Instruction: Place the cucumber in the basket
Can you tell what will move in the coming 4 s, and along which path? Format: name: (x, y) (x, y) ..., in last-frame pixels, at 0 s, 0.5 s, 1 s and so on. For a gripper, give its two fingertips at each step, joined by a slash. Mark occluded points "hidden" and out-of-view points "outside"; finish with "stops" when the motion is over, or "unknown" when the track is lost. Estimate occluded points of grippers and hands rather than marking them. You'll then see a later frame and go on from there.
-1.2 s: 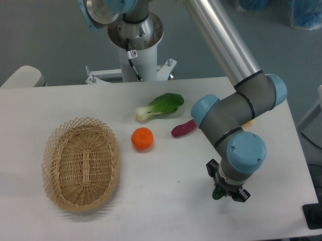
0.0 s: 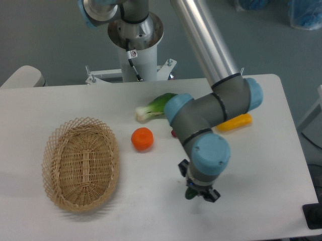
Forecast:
dark green cucumber: (204, 180) (167, 173) (137, 166) (109, 160) (92, 156) (88, 154) (86, 153) stops
gripper: (203, 193)/(196, 185) (163, 187)/(156, 179) (124, 178)/(118, 170) (89, 169)/(84, 161) (80, 171)/(73, 162) (83, 178)/(67, 155) (122, 181)/(104, 159) (186, 186)/(169, 162) (237, 195)/(218, 169)

